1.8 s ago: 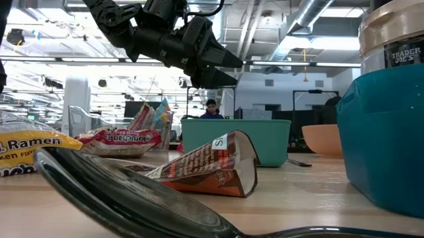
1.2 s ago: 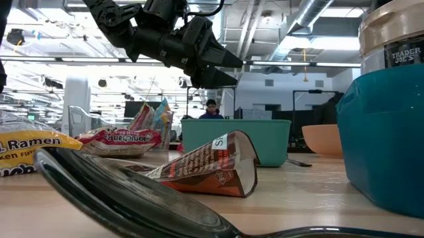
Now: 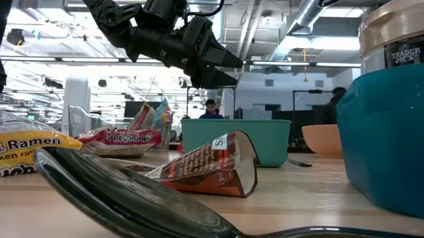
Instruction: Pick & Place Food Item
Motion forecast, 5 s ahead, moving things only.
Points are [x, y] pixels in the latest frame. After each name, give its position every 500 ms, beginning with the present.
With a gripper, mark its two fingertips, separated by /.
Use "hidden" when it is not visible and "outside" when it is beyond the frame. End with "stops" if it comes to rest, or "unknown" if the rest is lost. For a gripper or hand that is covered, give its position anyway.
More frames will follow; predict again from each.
robot's right gripper: outside outside outside outside outside outside outside outside/[419, 36] outside/[417, 27] outside/[416, 41] outside/[417, 66]

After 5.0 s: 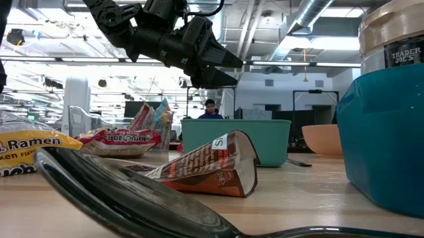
robot's right gripper: outside/[417, 66] outside/[419, 82] outside/[415, 109] outside/[413, 108] outside/[412, 105] outside/[409, 99] outside/[415, 73] outside/[407, 42] [407, 16]/[392, 30] [375, 41]/[370, 44] [362, 46]/[360, 49]

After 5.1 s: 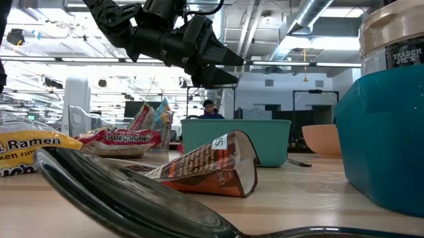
robot's right gripper: [364, 47]/[363, 50] [387, 52]/[384, 56] outside outside outside [422, 50]/[418, 62] [403, 65]/[402, 74] [393, 81]/[392, 87] [403, 92]/[401, 97] [407, 98]/[405, 104] [420, 99]/[414, 104]

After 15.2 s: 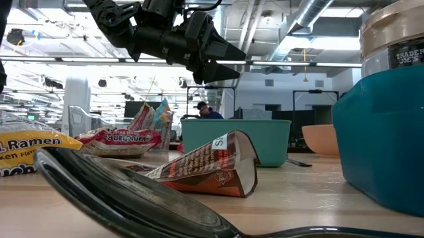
robot's right gripper: outside outside outside outside outside outside outside outside outside outside [388, 6]/[371, 24]

